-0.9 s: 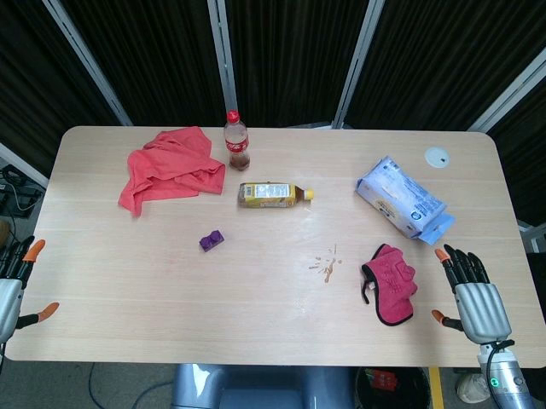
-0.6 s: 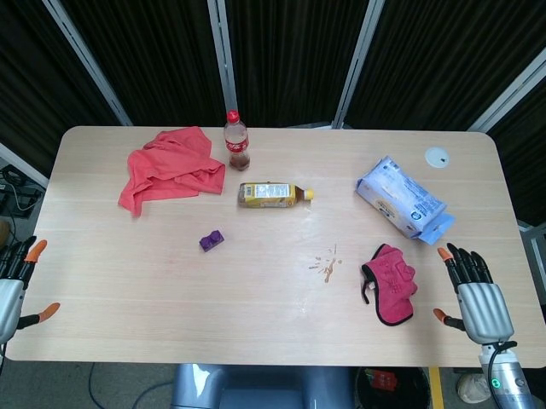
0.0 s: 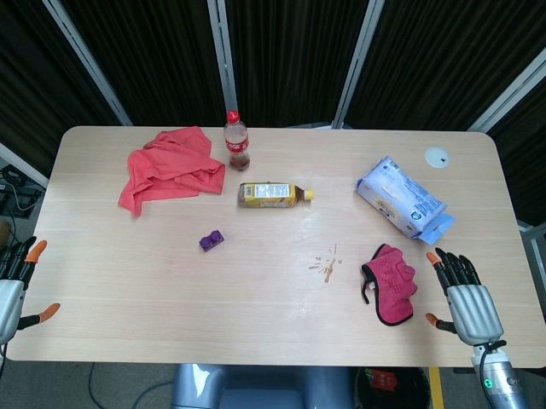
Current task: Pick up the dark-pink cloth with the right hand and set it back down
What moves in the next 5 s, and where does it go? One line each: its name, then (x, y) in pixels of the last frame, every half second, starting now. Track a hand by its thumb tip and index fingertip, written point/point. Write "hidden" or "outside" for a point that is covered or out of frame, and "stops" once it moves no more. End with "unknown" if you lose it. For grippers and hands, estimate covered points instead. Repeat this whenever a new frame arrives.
dark-pink cloth with black trim: (390, 284) (390, 284) (390, 284) (390, 281) (377, 279) (341, 277) (299, 272) (322, 268) (375, 255) (342, 263) (307, 276)
right robot hand: (427, 314)/(427, 253) (400, 315)/(400, 257) (396, 307)/(398, 259) (393, 296)/(396, 258) (379, 286)/(380, 261) (342, 281)/(340, 262) (299, 275)/(297, 257) (322, 272)/(320, 254) (375, 257)/(375, 239) (342, 267)/(341, 249) (307, 280)/(305, 263)

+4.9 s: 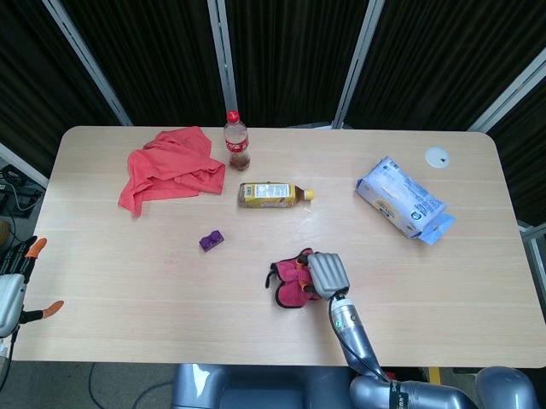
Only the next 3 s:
dark-pink cloth with black trim: (300, 278) (333, 269) (374, 260) (409, 256) (392, 273) stops
right robot hand: (300, 282)/(298, 265) (336, 270)/(336, 253) (376, 261)/(378, 243) (411, 257)/(414, 239) (403, 277)/(407, 223) (428, 288)/(430, 227) (449, 318)/(450, 255)

